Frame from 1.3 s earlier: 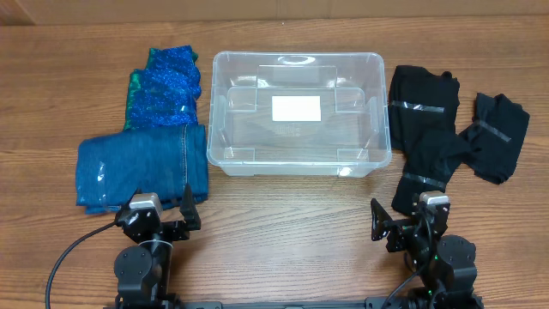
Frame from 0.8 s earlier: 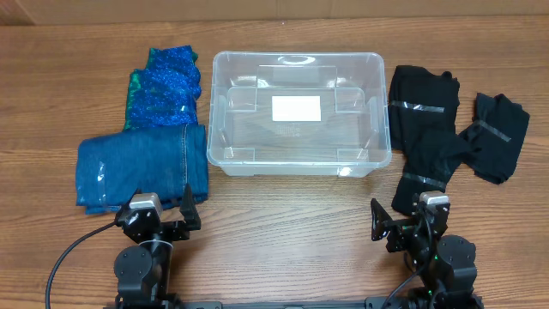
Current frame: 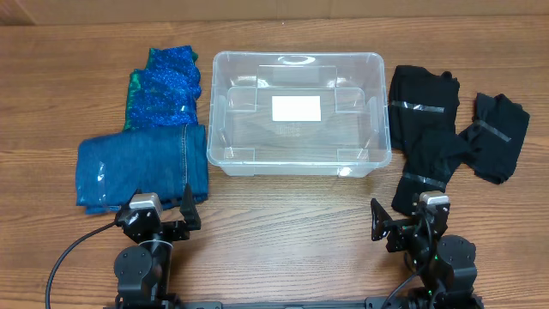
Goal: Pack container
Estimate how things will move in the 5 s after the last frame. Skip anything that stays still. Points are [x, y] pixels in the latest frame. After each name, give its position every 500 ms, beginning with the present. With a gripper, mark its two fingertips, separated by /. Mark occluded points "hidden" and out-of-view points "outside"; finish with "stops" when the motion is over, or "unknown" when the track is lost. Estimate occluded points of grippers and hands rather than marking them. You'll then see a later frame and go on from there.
folded blue jeans: [142, 168] [142, 168] [142, 168] [142, 168] [142, 168] [142, 168] [145, 168] [171, 153] [260, 94] [307, 103] [305, 117]
robot's left gripper: [141, 190]/[186, 185] [141, 190]/[186, 185] [141, 190]/[186, 185] [147, 189]/[191, 186] [149, 165]/[190, 157] [72, 167]/[101, 134] [91, 189]/[103, 157] [107, 164]/[108, 159] [181, 72]/[185, 67] [281, 90]/[285, 85] [128, 83]/[164, 51]

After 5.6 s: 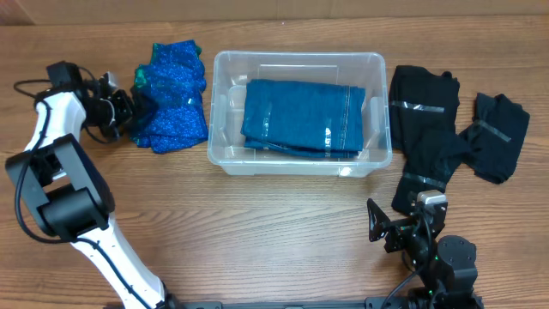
blue-green sequin garment: [171, 97] [175, 102] [220, 70] [293, 88] [274, 105] [263, 114] [260, 115] stops
robot's left gripper: [134, 122]/[158, 101] [155, 121]/[157, 120] [216, 54]/[218, 53] [291, 60]/[293, 60] [252, 96]/[275, 94] [242, 73]/[251, 73] [241, 99]/[263, 100] [145, 84]/[210, 78] [139, 82]/[204, 79] stops
robot's right gripper: [371, 203]/[412, 195] [371, 203]/[412, 195] [371, 203]/[412, 195] [371, 203]/[412, 195] [371, 203]/[412, 195] [371, 203]/[412, 195] [371, 203]/[412, 195] [352, 215]/[384, 202] [385, 152]/[427, 163] [433, 171]/[459, 200] [422, 192]/[427, 199]

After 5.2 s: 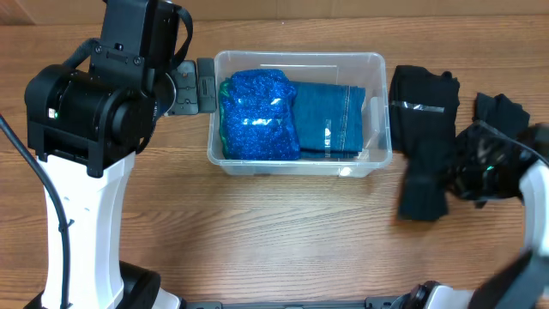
narrow black folded garment: [428, 175] [368, 101] [324, 118] [315, 121] stops
large black folded garment: [424, 113] [424, 113] [424, 113] [424, 113] [423, 114] [413, 106] [389, 87] [368, 98] [347, 109] [335, 116] [335, 116]
robot's right gripper: [438, 170]/[440, 173] [358, 101]/[360, 102] [325, 114]/[351, 127] [461, 97]/[489, 126] [442, 102]/[467, 124] [435, 120]/[440, 126] [397, 76]/[405, 77] [351, 101]/[373, 112] [325, 97]/[340, 99] [355, 72]/[399, 83] outside

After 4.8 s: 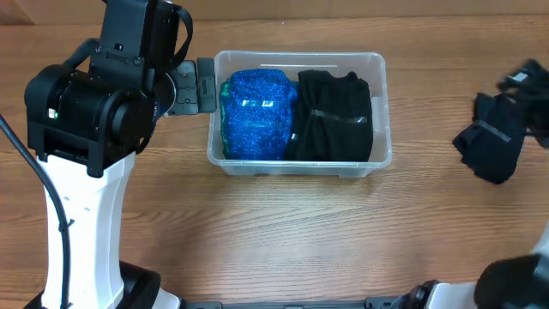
small black folded garment: [493, 137] [493, 137] [484, 137] [451, 118] [321, 75] [310, 100] [304, 116] stops
robot's right gripper: [502, 82]/[534, 118] [519, 139]/[540, 173] [489, 139]/[496, 148] [480, 88]/[484, 91] [306, 82]/[310, 82] [337, 113]/[365, 116] [361, 135]/[412, 122] [457, 156]/[522, 159] [400, 190]/[446, 192] [392, 192]/[435, 195] [392, 192]/[435, 195]

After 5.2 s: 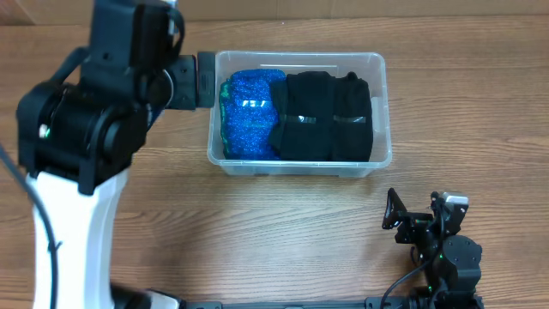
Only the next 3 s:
robot's left gripper: [138, 56]/[205, 59] [140, 140]/[197, 155] [175, 193]/[219, 207] stops

